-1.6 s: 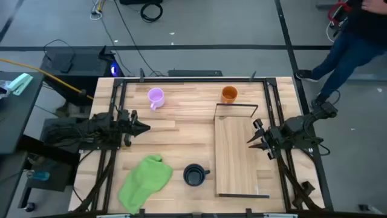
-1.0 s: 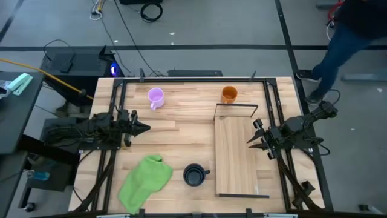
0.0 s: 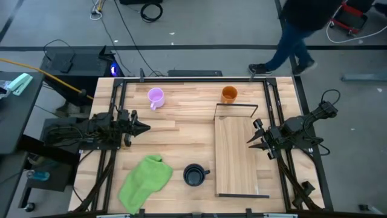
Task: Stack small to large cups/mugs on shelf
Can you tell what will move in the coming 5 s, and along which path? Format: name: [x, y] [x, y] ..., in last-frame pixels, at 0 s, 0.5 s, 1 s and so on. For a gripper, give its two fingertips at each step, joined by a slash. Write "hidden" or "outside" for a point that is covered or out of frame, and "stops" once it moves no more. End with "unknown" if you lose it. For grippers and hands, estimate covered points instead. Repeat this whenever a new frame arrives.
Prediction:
robot's left gripper: [150, 127]/[150, 128] [150, 127]/[150, 128] [150, 127]/[150, 128] [150, 127]/[150, 128] [150, 126]/[150, 127] [149, 120]/[149, 120] [140, 102]/[140, 102] [134, 98]/[134, 98] [133, 92]/[133, 93] [136, 89]/[136, 90] [146, 80]/[147, 81]
robot's right gripper: [248, 147]/[246, 143] [248, 147]/[246, 143] [248, 147]/[246, 143] [248, 147]/[246, 143] [248, 147]/[246, 143] [245, 136]/[244, 132] [245, 129]/[246, 125] stops

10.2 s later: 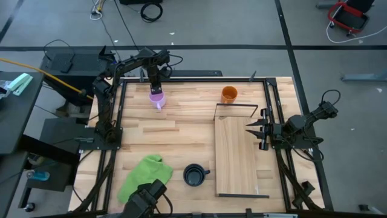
purple mug: [157, 99] [159, 98] [161, 98] [171, 94] [183, 102] [194, 109] [203, 114] [208, 115] [213, 116] [218, 118] [217, 122]
robot's left gripper: [157, 89]/[158, 90] [157, 90]/[158, 90] [157, 91]/[157, 91] [166, 85]/[166, 85] [178, 92]/[178, 93] [184, 107]/[184, 107] [197, 106]/[197, 106] [204, 109]/[205, 109] [211, 112]/[211, 113] [209, 111]/[209, 111] [209, 117]/[209, 117]
robot's right gripper: [245, 130]/[245, 125] [245, 130]/[245, 125] [245, 130]/[245, 125] [245, 130]/[245, 125] [245, 130]/[245, 125] [245, 130]/[245, 125] [246, 129]/[246, 125] [257, 111]/[257, 108] [263, 104]/[262, 102] [251, 112]/[251, 109] [249, 117]/[250, 114]

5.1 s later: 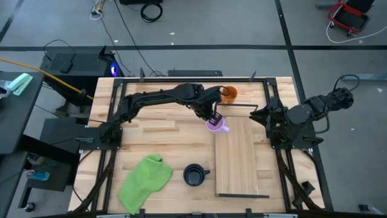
purple mug: [216, 123] [216, 124] [219, 128] [219, 130] [219, 131] [221, 132] [221, 132] [224, 132] stops
robot's left gripper: [209, 118]/[209, 118] [210, 118]/[210, 118] [211, 123]/[212, 123] [212, 123]/[213, 123] [212, 125]/[212, 125] [215, 126]/[215, 126] [215, 124]/[215, 124] [217, 124]/[217, 125] stops

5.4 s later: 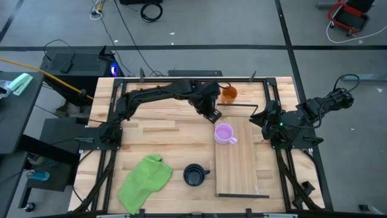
purple mug: [224, 134] [224, 134] [224, 134] [224, 134] [224, 134] [224, 134] [225, 133] [226, 133] [227, 133] [230, 131] [234, 130]
robot's left gripper: [210, 115]/[212, 117] [183, 100]/[184, 101] [177, 90]/[178, 91] [165, 75]/[166, 76] [153, 94]/[154, 94] [150, 107]/[151, 107] [152, 109]/[153, 109] [153, 109]/[153, 109] stops
robot's right gripper: [249, 120]/[250, 117] [249, 120]/[251, 117] [252, 111]/[254, 108] [251, 113]/[253, 110] [241, 120]/[243, 117] [232, 127]/[235, 124] [230, 130]/[233, 126] [229, 128]/[232, 125] [230, 124]/[231, 124] [239, 120]/[239, 120] [238, 119]/[238, 119]

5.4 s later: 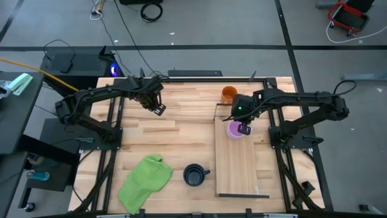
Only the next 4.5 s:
robot's right gripper: [239, 121]/[239, 121] [238, 119]/[238, 119] [238, 120]/[238, 120] [237, 120]/[237, 120] [237, 121]/[237, 119] [235, 121]/[236, 119] [233, 117]/[234, 115] [236, 98]/[237, 96] [246, 87]/[247, 85] [252, 81]/[253, 81]

